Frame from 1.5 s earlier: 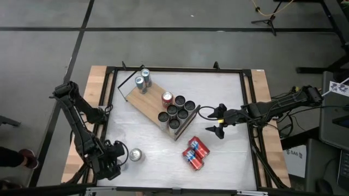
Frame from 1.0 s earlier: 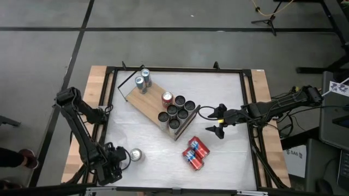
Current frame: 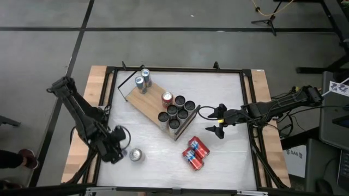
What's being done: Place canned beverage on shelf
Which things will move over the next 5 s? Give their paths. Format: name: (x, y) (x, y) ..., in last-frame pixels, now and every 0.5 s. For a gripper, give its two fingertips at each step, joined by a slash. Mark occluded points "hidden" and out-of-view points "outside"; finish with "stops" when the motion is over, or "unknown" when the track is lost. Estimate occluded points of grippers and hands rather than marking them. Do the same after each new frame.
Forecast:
slim silver and blue can: (121, 150) hidden hidden hidden hidden (134, 91) stops
robot's left gripper: (117, 145)/(121, 153) (117, 119)/(120, 126) (126, 105)/(129, 112) (131, 96)/(133, 103) (133, 91)/(135, 98) (131, 88)/(134, 95) (132, 88)/(135, 94) (132, 87)/(135, 95) (130, 85)/(134, 93) (129, 84)/(133, 91) (127, 82)/(131, 90)

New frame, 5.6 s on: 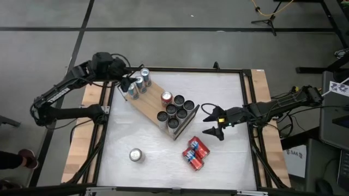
red Fanta can: (199, 147) (199, 147) (199, 147) (199, 147) (199, 147) (199, 147) (199, 147) (201, 142) (202, 138) stops
robot's left gripper: (132, 73)/(137, 79) (139, 78)/(142, 85) (151, 81)/(153, 89) (156, 87)/(157, 97) (156, 90)/(157, 99) stops
robot's right gripper: (202, 132)/(203, 121) (202, 134)/(203, 125) (202, 144)/(202, 135) (199, 151)/(204, 141) (198, 153)/(204, 143) (199, 152)/(205, 143) (199, 151)/(205, 141) (203, 146)/(211, 137) (203, 144)/(209, 134) stops

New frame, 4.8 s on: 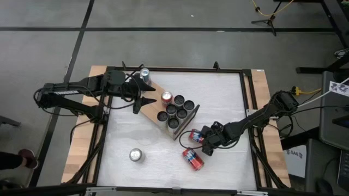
red Fanta can: (200, 137) (199, 136) (199, 136) (199, 136) (198, 137) (198, 139) (197, 138) (197, 138) (198, 135) (200, 132) (196, 125)
robot's left gripper: (156, 90)/(157, 100) (156, 90)/(157, 100) (156, 90)/(157, 100) (156, 90)/(157, 100) (156, 90)/(157, 100) (156, 90)/(157, 100) (156, 90)/(157, 100) (156, 90)/(157, 100) (156, 90)/(157, 100) (156, 90)/(157, 99) (166, 89)/(166, 99)
robot's right gripper: (203, 145)/(208, 134) (202, 142)/(206, 133) (201, 143)/(206, 133) (201, 143)/(206, 133) (202, 144)/(206, 135) (202, 148)/(208, 136) (200, 145)/(205, 134) (200, 144)/(205, 135) (203, 144)/(207, 134) (205, 139)/(208, 130) (199, 134)/(200, 123)

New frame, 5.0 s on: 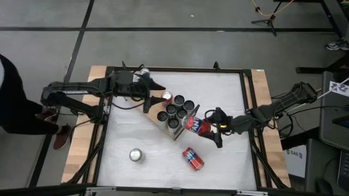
red Fanta can: (196, 125) (194, 112) (192, 99) (191, 97) (191, 97) (191, 97) (193, 95) (190, 94) (184, 93) (180, 91) (180, 88)
robot's left gripper: (166, 89)/(166, 99) (173, 93)/(172, 103) (173, 93)/(172, 103) (173, 89)/(173, 99) (173, 89)/(173, 99) (173, 89)/(173, 101) (178, 91)/(177, 106) (185, 86)/(185, 104) (184, 84)/(185, 102) (184, 82)/(185, 99) (183, 79)/(185, 96)
robot's right gripper: (199, 134)/(200, 123) (195, 122)/(197, 109) (192, 108)/(195, 95) (191, 105)/(194, 93) (191, 105)/(194, 93) (191, 106)/(194, 93) (192, 103)/(195, 91) (190, 102)/(193, 89) (183, 101)/(187, 89) (178, 98)/(183, 86) (178, 96)/(184, 84)

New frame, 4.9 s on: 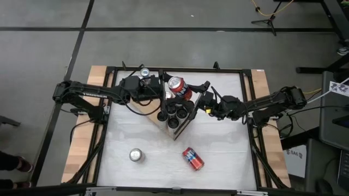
red Fanta can: (180, 89) (182, 87) (182, 86) (182, 86) (182, 85) (182, 85) (176, 84) (158, 84) (141, 90) (145, 102) (148, 107)
robot's left gripper: (183, 80)/(185, 97) (181, 76)/(185, 92) (181, 75)/(186, 89) (183, 77)/(188, 89) (183, 78)/(188, 87) (183, 77)/(188, 87) (181, 77)/(185, 87) (159, 74)/(163, 85) (142, 84)/(148, 94) (147, 96)/(151, 104) (150, 102)/(153, 111)
robot's right gripper: (178, 96)/(184, 84) (179, 93)/(186, 83) (179, 93)/(186, 83) (179, 93)/(186, 82) (179, 92)/(187, 81) (179, 94)/(186, 83) (178, 96)/(186, 82) (185, 96)/(192, 83) (189, 94)/(196, 82) stops

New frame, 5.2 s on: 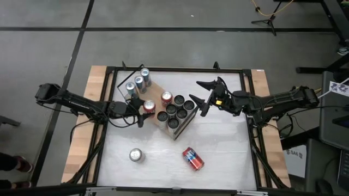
robot's left gripper: (152, 103)/(154, 112) (154, 104)/(158, 112) (154, 103)/(158, 113) (154, 103)/(158, 113) (154, 103)/(158, 113) (153, 101)/(158, 111) (151, 97)/(155, 107) (148, 94)/(150, 106) (145, 102)/(146, 108) (144, 110)/(144, 113) (142, 107)/(143, 110)

